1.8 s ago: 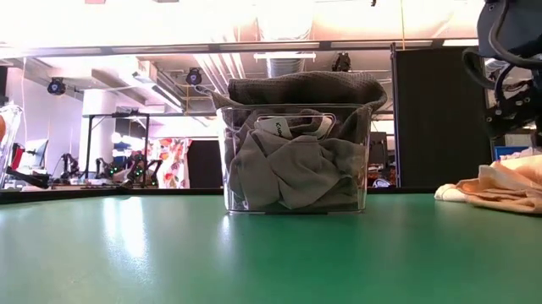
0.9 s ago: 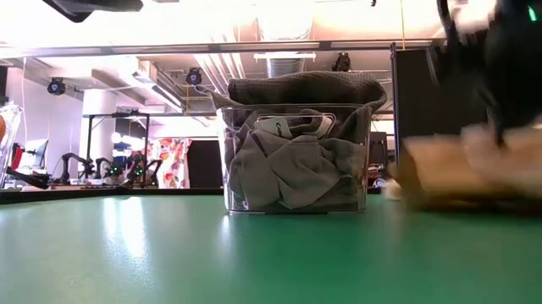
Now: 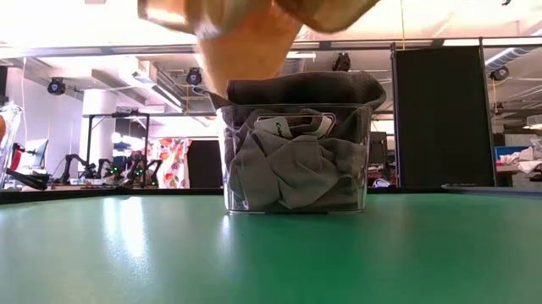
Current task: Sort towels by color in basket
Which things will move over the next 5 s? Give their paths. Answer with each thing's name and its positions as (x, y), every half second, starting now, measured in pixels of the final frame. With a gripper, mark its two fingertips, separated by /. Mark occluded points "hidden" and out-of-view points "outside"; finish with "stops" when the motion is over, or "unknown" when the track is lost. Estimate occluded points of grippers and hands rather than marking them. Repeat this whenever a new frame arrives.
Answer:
peach towel: (254, 30) (246, 33) (239, 37) (107, 44) hidden hidden hidden hidden hidden hidden hidden
robot's right gripper: outside outside outside outside outside/(333, 8) outside/(324, 11) (325, 0)/(322, 13) outside/(322, 12) (324, 0)/(322, 12) (418, 32)/(402, 54) outside

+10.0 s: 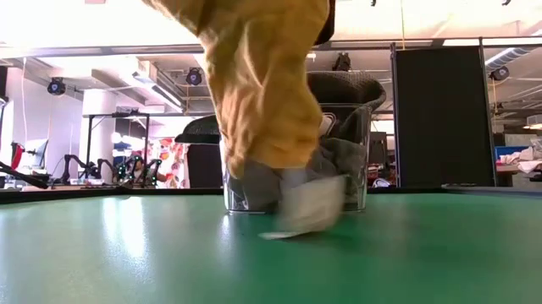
mustard yellow towel with tag: (258, 74) (199, 43) (139, 12) hidden hidden hidden hidden hidden hidden hidden hidden

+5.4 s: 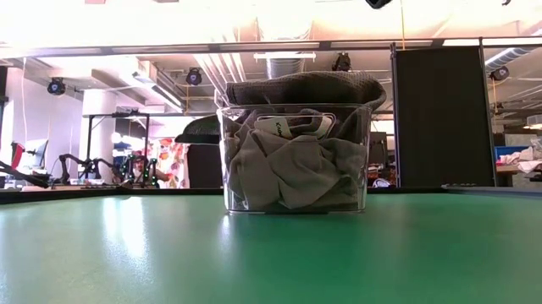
robot's left gripper: outside outside outside outside (140, 42)/(140, 42) (129, 59)/(129, 59) (118, 64)/(118, 64) (119, 65)/(119, 65) (123, 74)/(123, 74) (124, 78)/(124, 78) (124, 80)/(124, 80)
robot's right gripper: outside outside outside (389, 18)/(389, 18) (431, 30)/(431, 30) (429, 59)/(429, 59) (427, 84)/(427, 84) (426, 89)/(426, 89) stops

